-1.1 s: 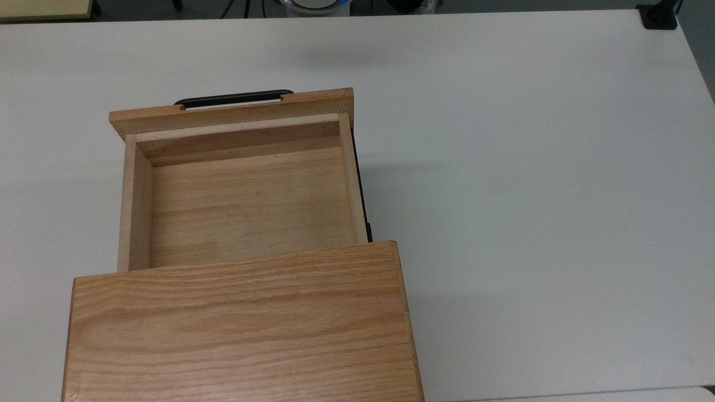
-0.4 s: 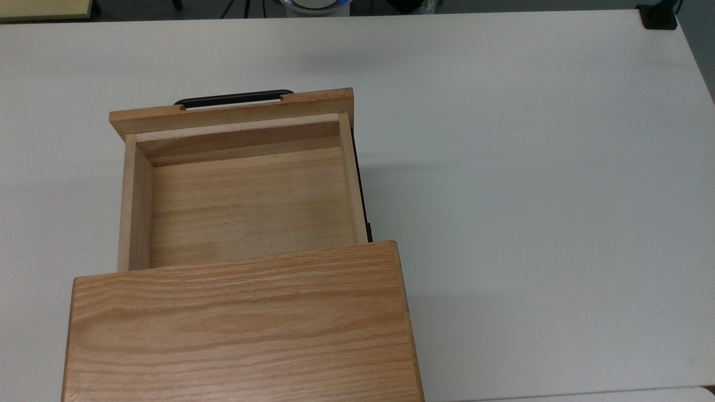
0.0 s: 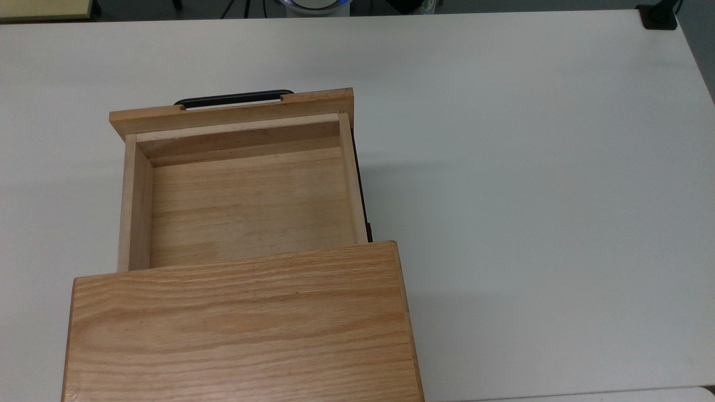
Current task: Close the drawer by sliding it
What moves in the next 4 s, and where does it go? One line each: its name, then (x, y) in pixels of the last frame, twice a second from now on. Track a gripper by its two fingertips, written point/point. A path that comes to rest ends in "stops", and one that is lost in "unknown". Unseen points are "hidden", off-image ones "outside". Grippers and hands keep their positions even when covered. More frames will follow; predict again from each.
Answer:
wooden drawer with black handle: (242, 190) (242, 190) (243, 203) (245, 261) (246, 317) (247, 354) (240, 362) (232, 370) (232, 370)
wooden cabinet: (241, 337) (241, 337) (241, 337) (241, 337) (241, 337) (241, 338) (234, 344) (227, 352) (227, 352)
gripper: outside (247, 45)/(263, 44) (261, 109)/(277, 108) (260, 166)/(277, 165) (277, 227)/(294, 228) (275, 258)/(284, 259) (263, 269)/(271, 270) (230, 210)/(278, 217) (223, 55)/(286, 61)

